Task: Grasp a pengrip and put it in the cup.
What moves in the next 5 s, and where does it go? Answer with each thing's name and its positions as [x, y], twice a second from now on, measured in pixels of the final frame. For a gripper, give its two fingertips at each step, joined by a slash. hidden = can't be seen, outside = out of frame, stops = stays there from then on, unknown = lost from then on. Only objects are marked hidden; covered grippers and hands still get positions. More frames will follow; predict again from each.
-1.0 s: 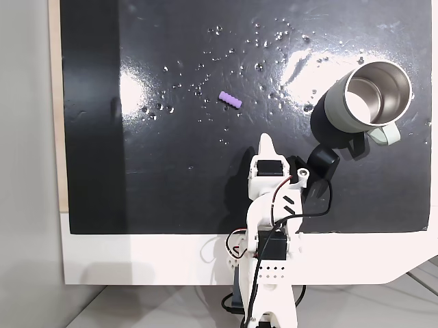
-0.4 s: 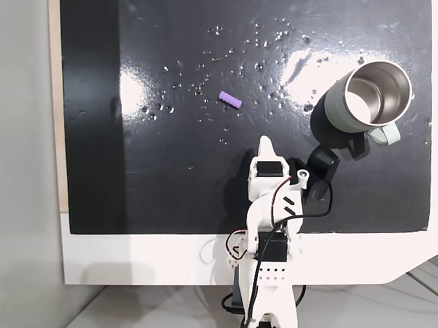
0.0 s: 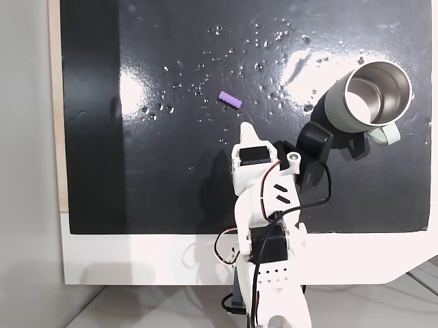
purple pen grip: [230, 100] [230, 100] hidden hidden hidden hidden hidden [302, 91] [316, 92] [340, 94] [363, 96]
gripper: [247, 129]/[247, 129] [222, 110]/[222, 110] [213, 106]/[213, 105] [225, 105]/[231, 90] [234, 108]/[242, 94] [235, 104]/[238, 99] [233, 98]/[233, 97] [263, 95]/[263, 94] [357, 113]/[358, 112] [375, 106]/[375, 105] [377, 105]/[378, 105]

